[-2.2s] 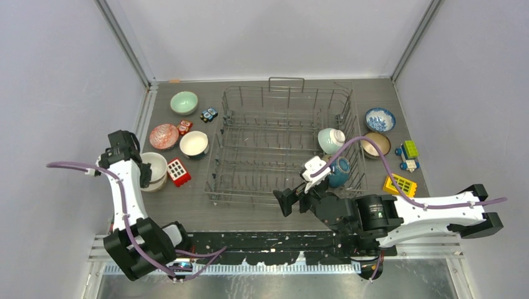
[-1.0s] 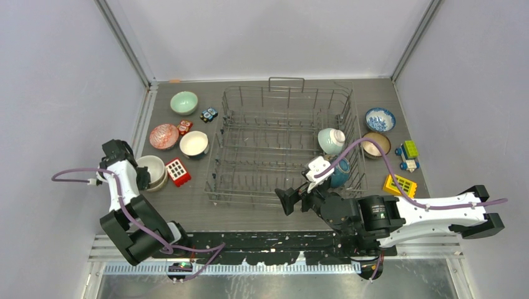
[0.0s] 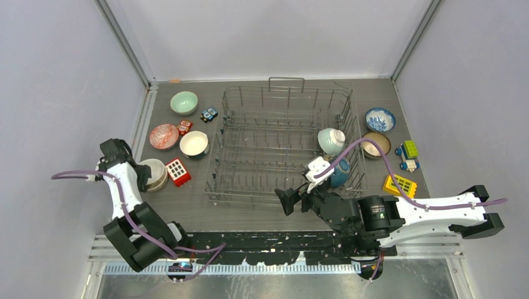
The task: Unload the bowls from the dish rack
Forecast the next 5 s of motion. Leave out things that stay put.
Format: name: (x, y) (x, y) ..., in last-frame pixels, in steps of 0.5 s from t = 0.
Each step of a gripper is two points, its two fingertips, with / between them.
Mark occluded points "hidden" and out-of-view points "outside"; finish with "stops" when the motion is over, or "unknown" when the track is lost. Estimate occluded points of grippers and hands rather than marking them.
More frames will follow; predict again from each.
robot's left gripper: (147, 188)/(148, 179) (146, 187)/(149, 177) (149, 186)/(151, 178) (152, 187)/(153, 182) (149, 177)/(153, 164) (173, 141)/(188, 126) (204, 134)/(226, 129) (265, 144)/(286, 145) (305, 159)/(324, 156) (315, 161)/(333, 157) (317, 170)/(334, 165)
robot's right gripper: (276, 189)/(301, 172) (275, 190)/(299, 172) (272, 189)/(296, 171) (270, 190)/(294, 171) (271, 186)/(296, 167) (292, 142)/(323, 131) (321, 118)/(351, 121) (347, 130)/(374, 140) (346, 138)/(371, 150) stops

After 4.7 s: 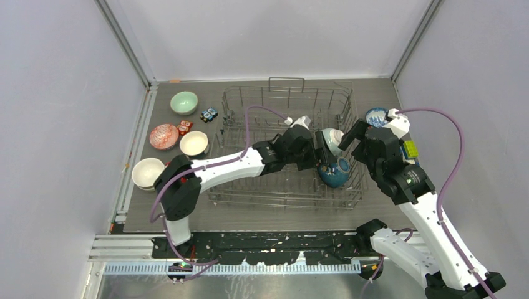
dark blue bowl with tan interior: (334, 171) (334, 171) (334, 171) (336, 170) (338, 169) (339, 169) (339, 169) (336, 158) (331, 147) (303, 129) (261, 151)
robot's left gripper: (318, 164)/(335, 160) (317, 170)/(334, 165) (321, 172)/(336, 167) (326, 172)/(337, 168) (334, 170)/(341, 168) (340, 168)/(343, 167) (342, 169)/(344, 169) (343, 164)/(345, 164) (338, 146)/(339, 146) (319, 131)/(320, 132) (258, 174)/(259, 177)
robot's right gripper: (345, 137)/(370, 149) (347, 135)/(372, 148) (347, 133)/(371, 146) (346, 135)/(370, 147) (346, 135)/(370, 147) (347, 135)/(371, 147) (350, 133)/(374, 145) (351, 126)/(377, 136) (349, 127)/(374, 136) (347, 118)/(373, 125) (283, 123)/(306, 114)

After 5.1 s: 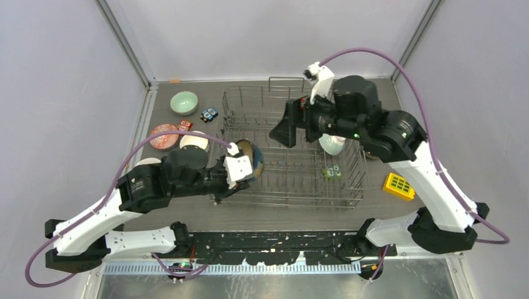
dark blue bowl with tan interior: (249, 161) (248, 167) (252, 172) (254, 173) (254, 175) (259, 173) (288, 157) (337, 134) (345, 145) (325, 164) (306, 183)
robot's left gripper: (249, 181)/(250, 184) (245, 188)/(245, 191) (247, 191)/(246, 193) (246, 192)/(245, 195) (246, 194)/(244, 196) (249, 190)/(246, 196) (249, 150)/(251, 183) (246, 140)/(264, 167) (197, 128)/(224, 124) (204, 143)/(227, 136) (212, 146)/(227, 142)
robot's right gripper: (272, 133)/(294, 122) (268, 151)/(291, 138) (259, 162)/(280, 148) (262, 161)/(276, 151) (264, 163)/(272, 157) (268, 163)/(269, 162) (290, 148)/(292, 148) (373, 125)/(375, 125) (367, 142)/(368, 142) (330, 156)/(332, 156) (314, 175)/(315, 175)

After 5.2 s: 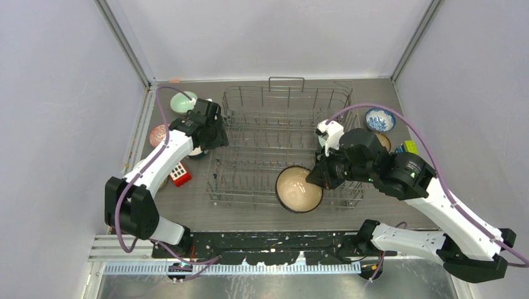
dark blue bowl with tan interior: (299, 189) (282, 217) (274, 228) (272, 225) (272, 221) stops
pale green bowl with white foot: (332, 140) (332, 140) (333, 137) (334, 133) (334, 128) stops
wire dish rack: (287, 144) (288, 143) (290, 142) (291, 139) (293, 136) stops
robot's left gripper: (214, 147)/(226, 143) (217, 145)/(220, 145) (218, 146)/(221, 145) (222, 144)/(225, 143) (224, 140)/(226, 139) (224, 139)/(226, 138) (224, 138)/(227, 137) (213, 143)/(231, 134) (214, 112)/(236, 102) (278, 111)/(299, 106) (313, 112)/(331, 105)
robot's right gripper: (308, 178)/(309, 177) (291, 200)/(292, 198) (284, 213)/(285, 212) (286, 214)/(287, 213) (284, 211)/(286, 211) (284, 209)/(285, 209) (278, 211)/(289, 206) (270, 203)/(292, 190) (315, 129)/(345, 127) (357, 119)/(382, 132) (356, 123)/(374, 133)

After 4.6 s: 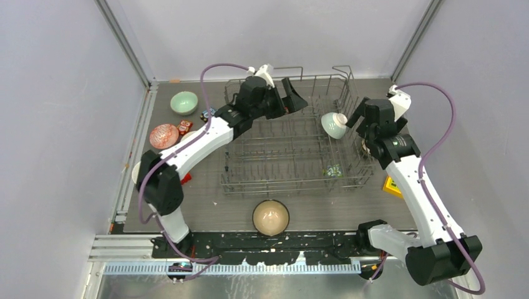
robot's left gripper: (287, 110)/(307, 104) (318, 115)/(335, 108) (322, 124)/(340, 116) (317, 133)/(336, 124) (323, 132)/(339, 125) (327, 133)/(338, 129) (323, 133)/(338, 127) (326, 131)/(339, 126) (318, 135)/(334, 130) (325, 131)/(338, 126) (320, 134)/(335, 128)
robot's right gripper: (356, 119)/(379, 132) (355, 123)/(373, 134) (351, 123)/(370, 136) (349, 125)/(369, 138) (348, 125)/(368, 138) stops

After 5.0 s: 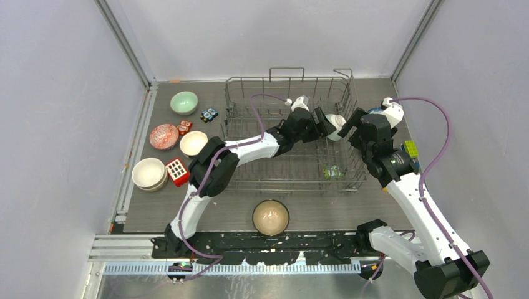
robot's left gripper: (320, 134)/(335, 128) (327, 130)/(339, 125) (320, 129)/(335, 123) (318, 126)/(333, 121) (314, 123)/(333, 118) (314, 99)/(334, 96) (313, 119)/(331, 115) (318, 123)/(335, 117) (322, 121)/(335, 115) (327, 118)/(336, 112) (328, 119)/(339, 113)

